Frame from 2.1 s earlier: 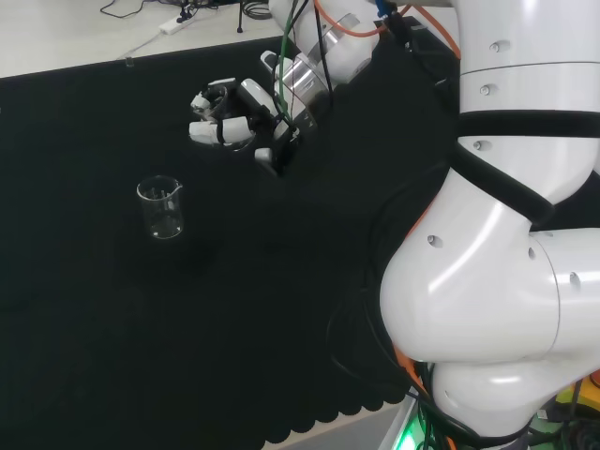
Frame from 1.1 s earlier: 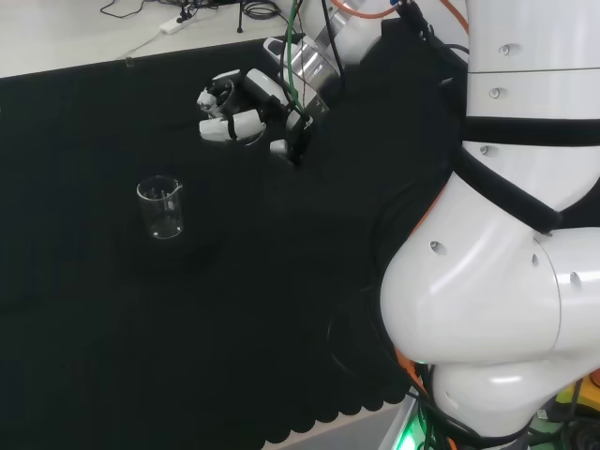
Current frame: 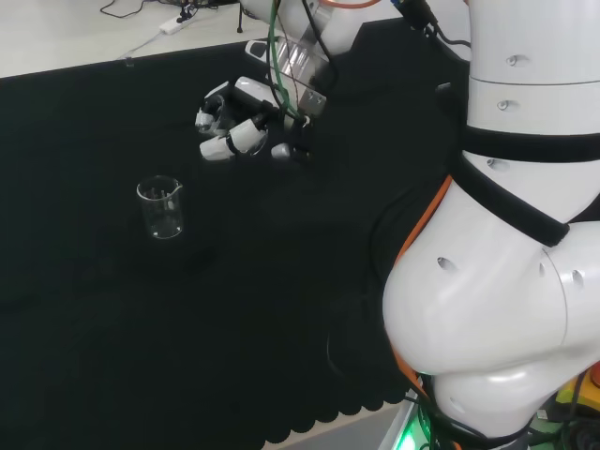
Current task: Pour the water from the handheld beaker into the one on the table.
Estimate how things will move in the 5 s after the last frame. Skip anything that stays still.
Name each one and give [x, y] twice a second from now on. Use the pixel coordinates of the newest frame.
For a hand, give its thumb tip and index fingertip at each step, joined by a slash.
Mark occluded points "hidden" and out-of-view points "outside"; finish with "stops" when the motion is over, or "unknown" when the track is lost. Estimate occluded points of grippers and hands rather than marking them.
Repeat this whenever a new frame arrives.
clear glass pouring beaker: [235, 127] [223, 136] [214, 144] [205, 149] [198, 151] [194, 152] [190, 153] [188, 153] [186, 153] [185, 154] [181, 154]
white and black robot hand: [203, 151]/[202, 125] [193, 163]/[191, 136] [185, 173]/[183, 146] [179, 180]/[175, 153] [175, 184]/[169, 156] [172, 187]/[165, 159] [171, 190]/[163, 162] [171, 192]/[162, 164] stops

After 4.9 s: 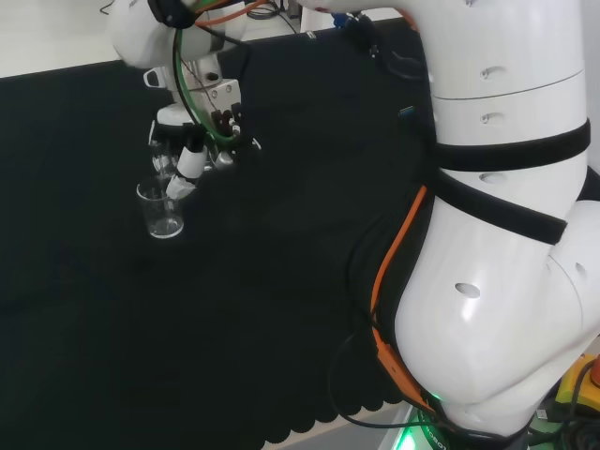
clear glass pouring beaker: [183, 154] [174, 156] [172, 157] [171, 156] [171, 155] [170, 155] [170, 157] [170, 158] [162, 157] stops
white and black robot hand: [172, 196]/[160, 166] [165, 198]/[152, 168] [165, 202]/[151, 171] [166, 200]/[151, 170] [166, 199]/[151, 169] [167, 200]/[151, 170] [169, 204]/[152, 173] [170, 207]/[153, 175] [164, 205]/[146, 174] stops

